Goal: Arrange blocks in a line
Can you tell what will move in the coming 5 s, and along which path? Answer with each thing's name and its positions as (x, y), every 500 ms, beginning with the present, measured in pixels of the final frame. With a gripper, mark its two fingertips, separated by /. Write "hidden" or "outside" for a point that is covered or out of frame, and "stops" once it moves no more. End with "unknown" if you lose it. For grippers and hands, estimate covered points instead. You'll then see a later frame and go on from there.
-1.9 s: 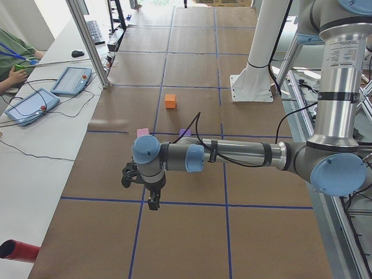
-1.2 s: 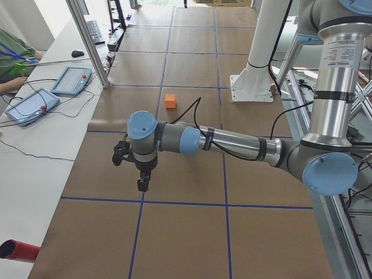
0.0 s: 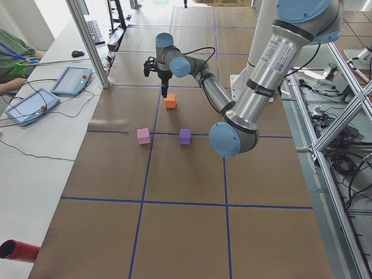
orange block: (170, 101) (170, 101) (170, 101) (170, 101) (170, 101) (170, 101) (170, 100) (169, 100) (168, 101) (167, 103) (165, 113)
robot's left gripper: (165, 97)/(167, 86) (171, 97)/(173, 86) (169, 99)/(171, 90) (166, 103)/(168, 93) (165, 103)/(167, 93) (167, 104)/(169, 95) (168, 106)/(170, 97) (170, 105)/(172, 98) (166, 96)/(167, 91) (167, 107)/(168, 100) (163, 119)/(165, 112)

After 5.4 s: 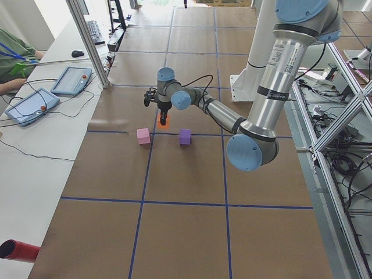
orange block: (163, 121) (163, 126) (162, 131) (162, 134) (162, 135) (163, 136) (163, 136) (163, 136) hidden (163, 136) (163, 136)
robot's left gripper: (163, 125)/(165, 118) (164, 131)/(165, 125) (162, 136)/(163, 130) (162, 137)/(163, 131) (162, 139)/(164, 130) (160, 138)/(163, 126) (144, 133)/(149, 121) (132, 138)/(141, 124) (132, 177)/(144, 161) (139, 198)/(150, 179) (148, 206)/(154, 186)

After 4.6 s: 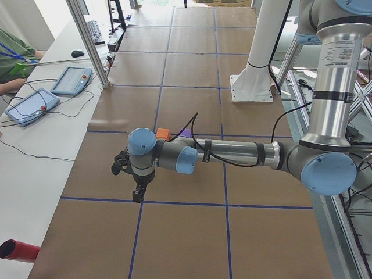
robot's left gripper: (140, 199)/(149, 180) (151, 208)/(157, 187) (160, 208)/(163, 187) (160, 208)/(164, 187) (159, 207)/(164, 187) (159, 207)/(163, 186) (156, 205)/(161, 185) stops

